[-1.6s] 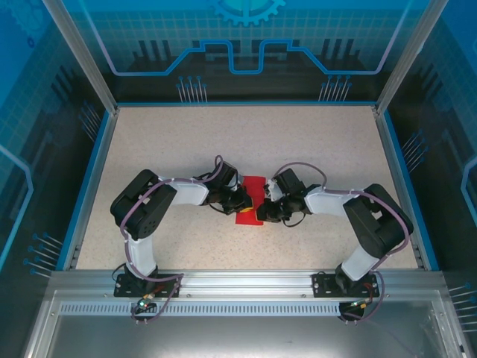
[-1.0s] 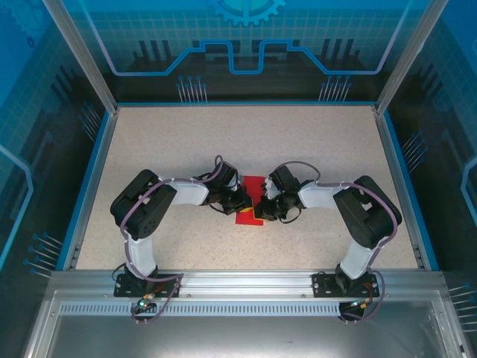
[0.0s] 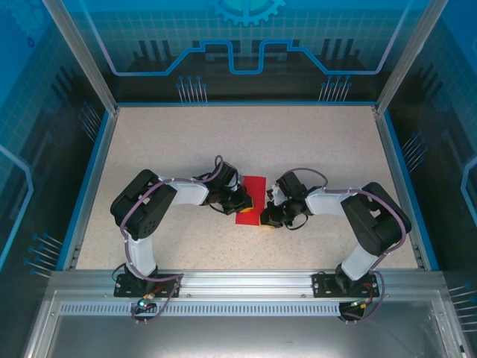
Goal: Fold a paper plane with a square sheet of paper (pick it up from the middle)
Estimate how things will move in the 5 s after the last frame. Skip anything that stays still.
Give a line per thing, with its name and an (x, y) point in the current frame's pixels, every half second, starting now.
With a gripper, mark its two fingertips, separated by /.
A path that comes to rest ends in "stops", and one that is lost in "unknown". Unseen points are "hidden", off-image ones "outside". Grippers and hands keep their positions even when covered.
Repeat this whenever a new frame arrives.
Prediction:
robot's left gripper: (251, 208)/(252, 208) (252, 209)/(252, 208) (252, 209)/(252, 208) (252, 209)/(252, 208) (252, 209)/(252, 208) (252, 209)/(252, 208) (252, 206)/(253, 205) (254, 210)/(255, 210) (252, 211)/(253, 211) (247, 205)/(247, 205) (242, 201)/(243, 200)
robot's right gripper: (261, 224)/(261, 225) (262, 226)/(262, 226) (255, 214)/(256, 215) (257, 220)/(258, 220) stops

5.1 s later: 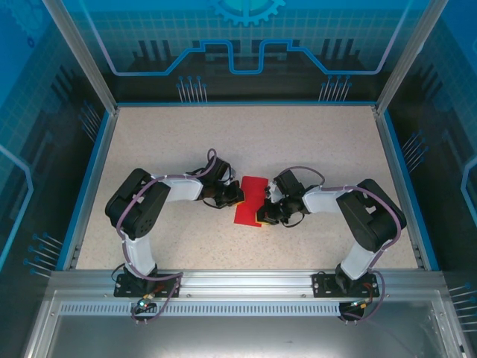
robot's left gripper: (242, 200)/(243, 200) (239, 197)/(239, 197) (233, 188)/(234, 188) (248, 202)/(248, 202) (245, 205)/(246, 205) (245, 205)/(246, 205) (245, 205)/(246, 205) (245, 205)/(246, 205) (245, 205)/(246, 205) (247, 203)/(248, 203) (251, 212)/(251, 211)
robot's right gripper: (257, 222)/(257, 222) (257, 222)/(257, 222) (257, 221)/(257, 221) (257, 221)/(257, 221) (254, 217)/(255, 217) (250, 215)/(250, 215) (248, 213)/(249, 213) (251, 217)/(252, 217) (255, 222)/(255, 222) stops

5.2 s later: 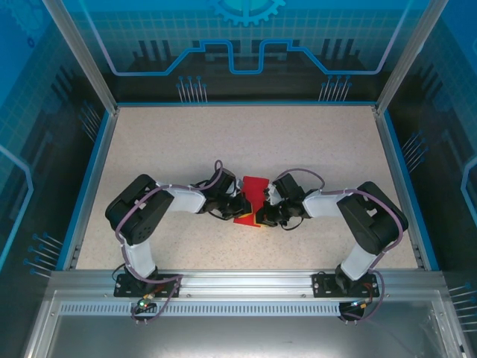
robot's left gripper: (251, 213)/(252, 213) (244, 204)/(244, 204) (236, 196)/(236, 196) (249, 199)/(250, 199) (248, 204)/(249, 204) stops
robot's right gripper: (256, 223)/(256, 223) (256, 223)/(256, 223) (257, 224)/(257, 224) (256, 223)/(256, 223) (257, 224)/(257, 225) (259, 222)/(262, 223) (262, 210)/(268, 213) (260, 209)/(266, 211) (260, 208)/(265, 211) stops

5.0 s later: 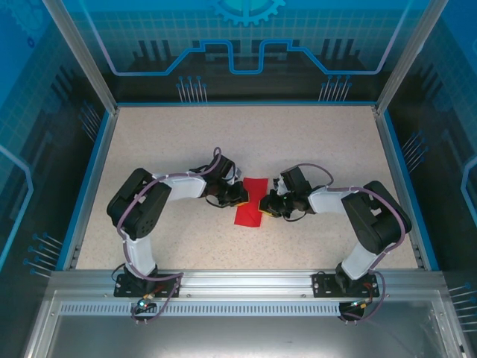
red folded paper: (252, 202) (256, 198) (288, 189) (289, 195) (290, 199) (289, 199) (280, 203) (269, 205) (268, 204) (266, 204) (260, 203)
robot's left gripper: (246, 202)/(248, 202) (239, 187)/(244, 185) (214, 182)/(231, 171) (212, 156)/(228, 141) (210, 155)/(228, 138) (199, 173)/(220, 159) (174, 192)/(196, 179) (167, 208)/(189, 195) (184, 219)/(204, 208) (186, 217)/(205, 206) (189, 212)/(207, 204)
robot's right gripper: (259, 209)/(261, 210) (264, 204)/(264, 204) (289, 188)/(289, 188) (293, 200)/(293, 200) (289, 201)/(290, 201) (287, 199)/(289, 199) (275, 206)/(276, 205) (248, 213)/(259, 211) (264, 214)/(268, 214) (260, 213)/(262, 213) (250, 211)/(254, 213)

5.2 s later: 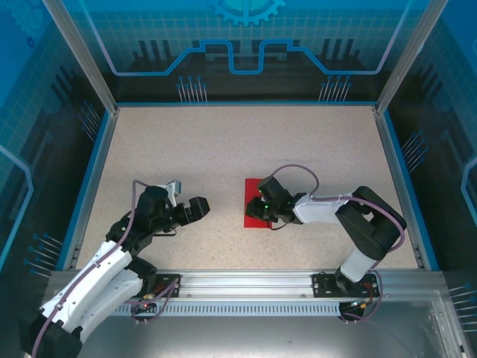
robot's left gripper: (189, 212)/(208, 205) (189, 215)/(208, 208) (191, 214)/(211, 207) (194, 208)/(213, 199) (213, 205)/(232, 199) (233, 195)/(251, 192) (245, 196)/(257, 194) (251, 198)/(259, 197) (249, 201)/(255, 200) (248, 204)/(253, 204) (249, 204)/(253, 204)
robot's right gripper: (248, 211)/(253, 213) (258, 213)/(264, 214) (274, 206)/(281, 209) (271, 211)/(277, 213) (274, 204)/(281, 207) (279, 208)/(287, 212) (276, 204)/(283, 207) (270, 202)/(277, 205) (267, 206)/(273, 209) stops

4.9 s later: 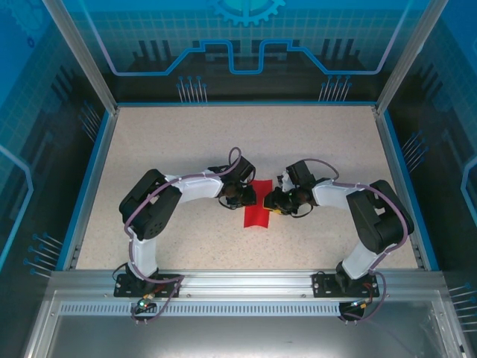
robot's left gripper: (249, 205)/(253, 204) (249, 204)/(253, 204) (243, 205)/(253, 204) (250, 224)/(265, 233) (255, 220)/(271, 233) (255, 219)/(268, 231) (260, 221)/(261, 222) (257, 219)/(258, 219) (256, 219)/(256, 219) (253, 215)/(253, 215) (249, 212)/(249, 212)
robot's right gripper: (264, 206)/(270, 209) (264, 199)/(269, 202) (268, 205)/(268, 205) (267, 204)/(267, 204) (266, 204)/(267, 204) (266, 204)/(266, 204) (267, 203)/(267, 203) (268, 204)/(269, 205) (269, 188)/(271, 189) (262, 193)/(263, 193) (262, 193)/(263, 193)

